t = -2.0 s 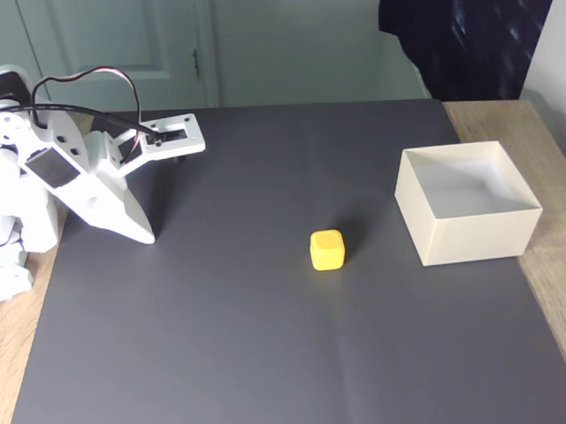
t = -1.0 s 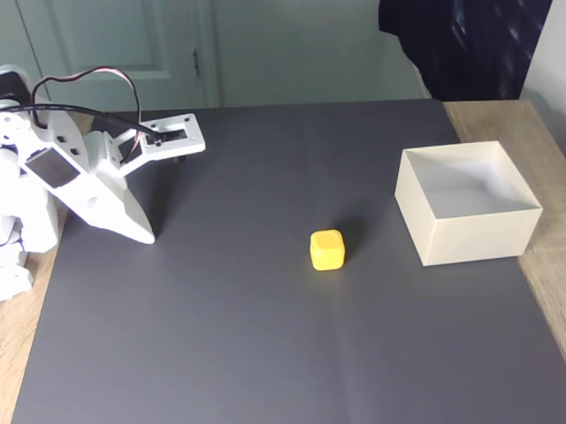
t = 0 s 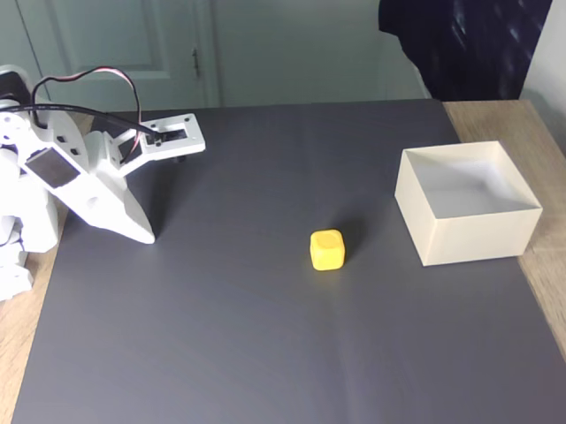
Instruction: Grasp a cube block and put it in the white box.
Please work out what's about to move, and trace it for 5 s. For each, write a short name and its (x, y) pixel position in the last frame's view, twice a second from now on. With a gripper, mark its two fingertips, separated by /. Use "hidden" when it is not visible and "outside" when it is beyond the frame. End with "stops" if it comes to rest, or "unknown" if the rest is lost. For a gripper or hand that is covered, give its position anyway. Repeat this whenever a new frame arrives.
gripper: (157, 240)/(158, 239) (157, 240)/(158, 239) (158, 245)/(158, 245) (173, 245)/(173, 245) (215, 202)/(215, 202) (314, 193)/(323, 183) (346, 232)/(379, 200) (350, 264)/(393, 231) (353, 276)/(399, 243) (354, 287)/(401, 255) (352, 277)/(397, 245)

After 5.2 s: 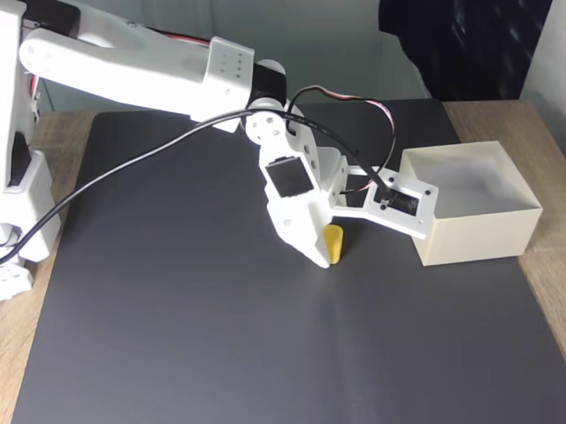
yellow cube: (325, 244) (326, 245) (328, 246) (340, 216) (397, 154) (466, 84) (477, 129) (473, 145) (462, 207) (456, 221) (453, 220)
gripper: (353, 273)/(393, 244) (342, 276)/(370, 258) (341, 275)/(358, 264) (351, 247)/(367, 235) (396, 165)/(409, 149) (494, 95)/(504, 73) (509, 143)/(519, 123) (507, 153)/(518, 131) (504, 169)/(521, 140) (450, 117)/(450, 117) (372, 52)/(372, 52)

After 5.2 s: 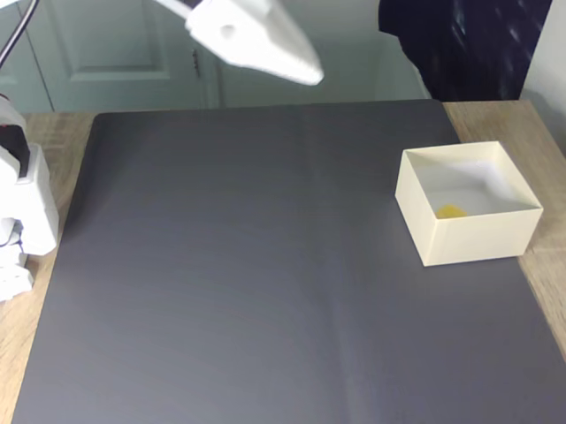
gripper: (333, 57)/(333, 57) (251, 138)/(251, 138) (212, 189)/(212, 189) (199, 206)/(199, 206) (181, 232)/(181, 232) (162, 249)/(162, 249) (157, 250)/(157, 250) stops

